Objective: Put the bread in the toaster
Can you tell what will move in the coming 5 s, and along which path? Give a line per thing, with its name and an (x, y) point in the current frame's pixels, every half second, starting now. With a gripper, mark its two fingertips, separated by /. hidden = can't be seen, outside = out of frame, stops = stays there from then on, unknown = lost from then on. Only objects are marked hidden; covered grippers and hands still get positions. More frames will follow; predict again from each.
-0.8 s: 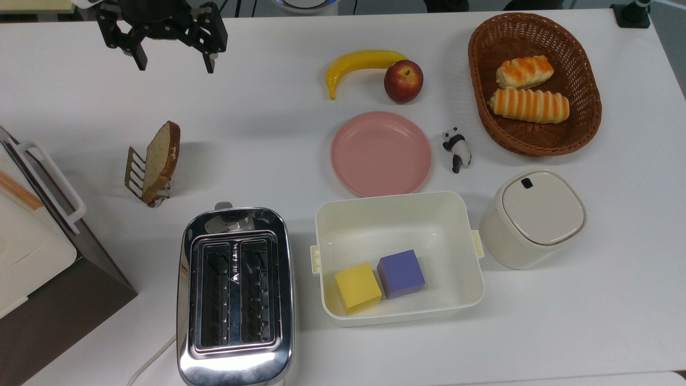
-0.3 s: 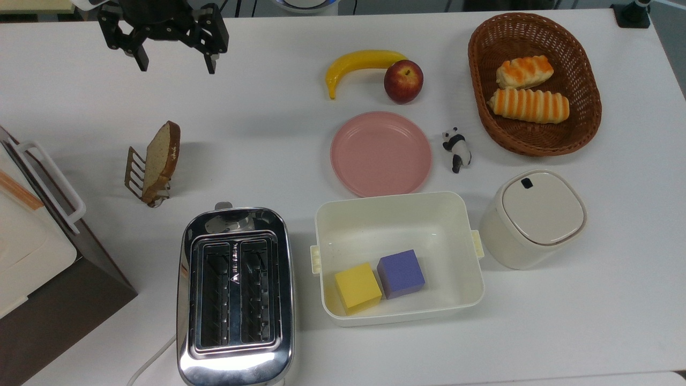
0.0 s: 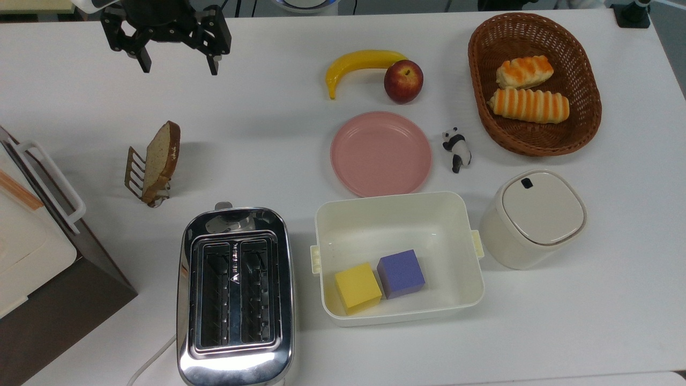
slice of bread: (161, 163) (161, 163) (161, 163) (161, 163) (161, 163) (161, 163) (161, 163) (160, 164) (160, 166) (149, 161) (134, 153)
gripper: (151, 67)/(213, 69) (151, 67)/(213, 64) (145, 67)/(206, 65) (142, 87)/(200, 86) (139, 106)/(195, 106) (139, 124)/(193, 123) (146, 137)/(194, 136) (164, 141)/(179, 140) (166, 140)/(172, 140) (152, 133)/(157, 133) (140, 120)/(145, 120)

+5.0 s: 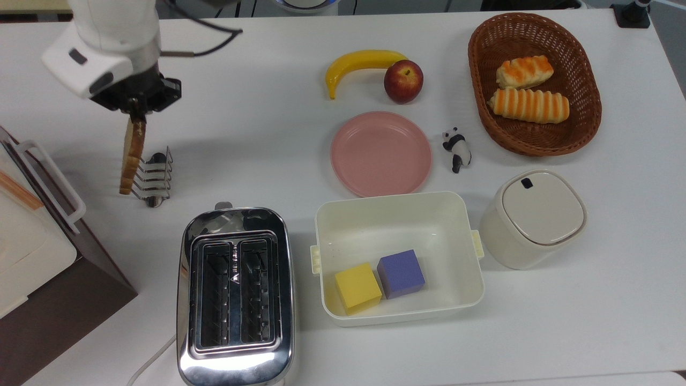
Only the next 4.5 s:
slice of bread: (133, 152) (125, 146) (143, 158) (150, 198) (174, 240) (201, 263) (206, 266) (216, 279) (226, 299) (226, 299)
gripper: (138, 118)/(144, 118) (130, 107)/(136, 107) (148, 123)/(154, 123) (158, 155)/(164, 155) (184, 191)/(190, 191) (209, 215)/(215, 215) (215, 218)/(221, 218) (199, 214)/(237, 216) (182, 201)/(246, 203) (186, 148)/(248, 148)

